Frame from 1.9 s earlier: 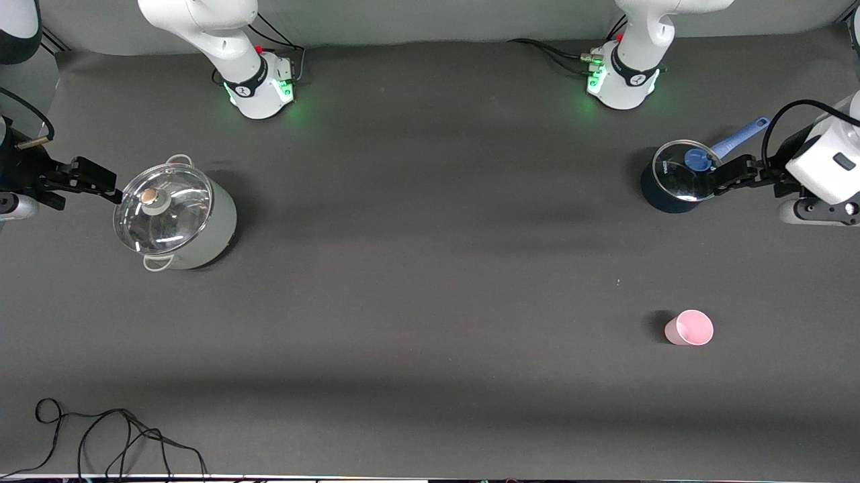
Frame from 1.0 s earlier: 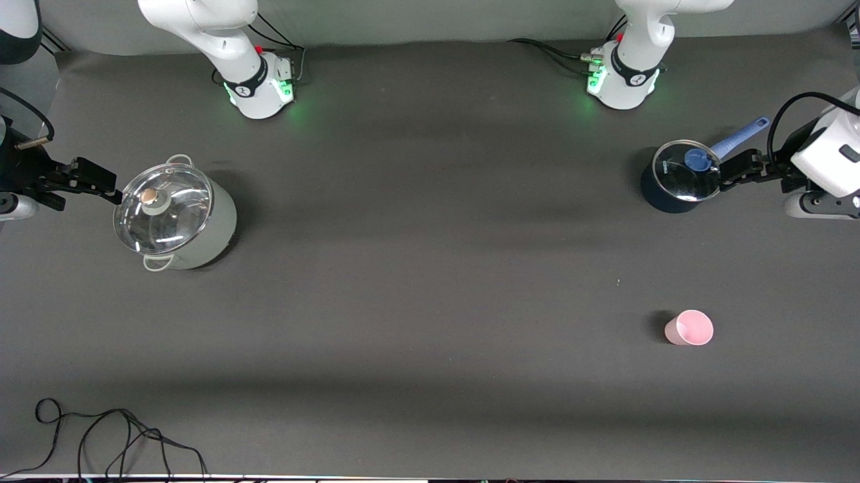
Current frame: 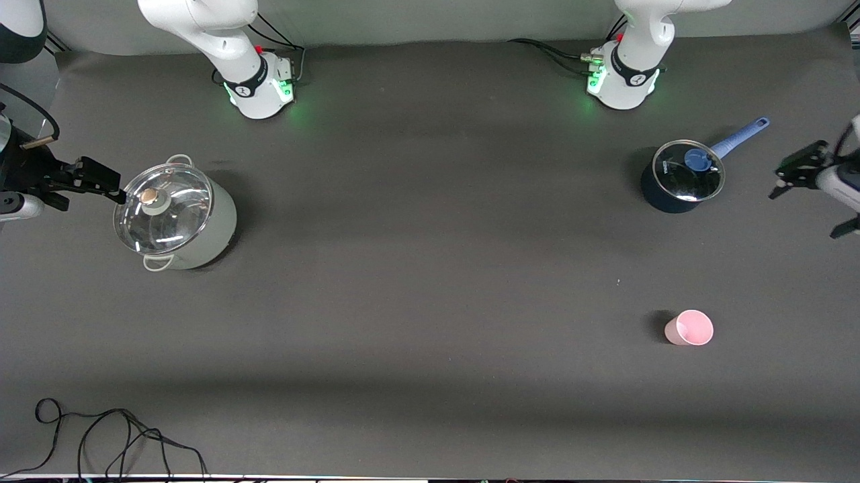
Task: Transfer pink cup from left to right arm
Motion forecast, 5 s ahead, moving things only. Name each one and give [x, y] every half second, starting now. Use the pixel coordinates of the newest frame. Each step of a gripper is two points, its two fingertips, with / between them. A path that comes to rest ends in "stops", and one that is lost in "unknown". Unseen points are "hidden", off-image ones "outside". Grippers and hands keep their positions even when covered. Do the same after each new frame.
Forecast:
pink cup: [689, 327] [689, 327] [689, 327] [689, 327] [689, 327] [689, 327] [689, 327] [691, 330] [686, 336] [615, 300] [518, 239]
robot's left gripper: [773, 196]/[829, 232] [805, 219]/[840, 263] [781, 254]/[798, 295] [738, 283]/[758, 320] [714, 298]/[736, 332] [691, 310]/[714, 343] [669, 318]/[694, 350] [666, 330]/[683, 351] [666, 333]/[684, 355] [605, 312]/[625, 335] [492, 238]/[513, 262]

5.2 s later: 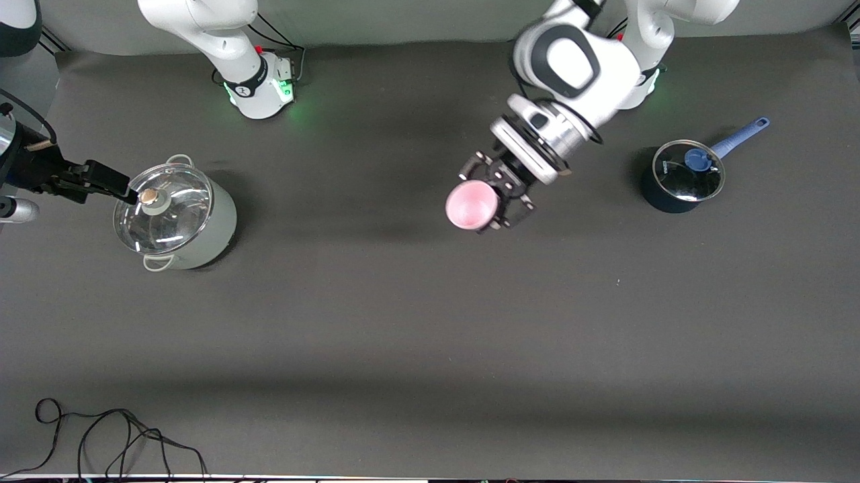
pink cup: [472, 205] [442, 187] [434, 192] [430, 197] [431, 198] [432, 199] [430, 201] [391, 204] [316, 206] [229, 212] [184, 226]
robot's left gripper: [457, 211]/[479, 235] [422, 186]/[446, 211] [414, 200]/[438, 224] [413, 201]/[437, 225] [415, 202]/[439, 226] [415, 202]/[439, 226] [417, 203]/[442, 227] [420, 198]/[457, 232] [448, 230]/[486, 258] [491, 275]/[533, 305] [538, 301]/[571, 342]
robot's right gripper: [88, 199]/[134, 199] [169, 161]/[205, 179] [291, 114]/[323, 143] [385, 146]/[413, 180] [400, 171]/[427, 205] [413, 186]/[426, 202] [417, 191]/[420, 195] [399, 195]/[400, 197] [301, 199]/[303, 201] [203, 209]/[206, 210] [159, 225]/[161, 225]

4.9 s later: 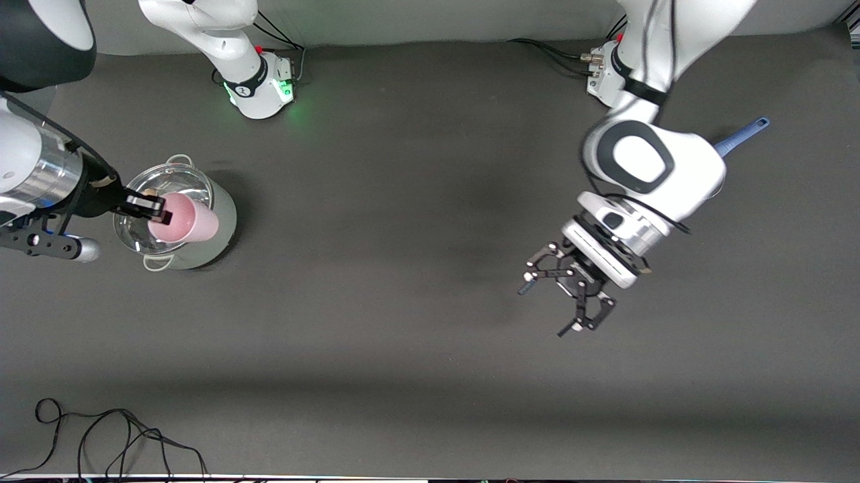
pink cup: [184, 220] [184, 242] [217, 255] [238, 264] [249, 273] stops
robot's left gripper: [521, 296]/[557, 334] [568, 296]/[596, 340] [595, 259]/[626, 296] [650, 235]/[687, 268] [690, 221]/[734, 245] [718, 212]/[768, 225] [734, 209]/[786, 212] [708, 222]/[760, 222] stops
robot's right gripper: [166, 218]/[168, 219] [167, 241]/[170, 242] [205, 255]/[206, 256] [224, 266]/[226, 266] [235, 273]/[237, 273] [222, 268]/[244, 269] [188, 236]/[226, 235] [129, 201]/[175, 199] [99, 191]/[147, 191] stops

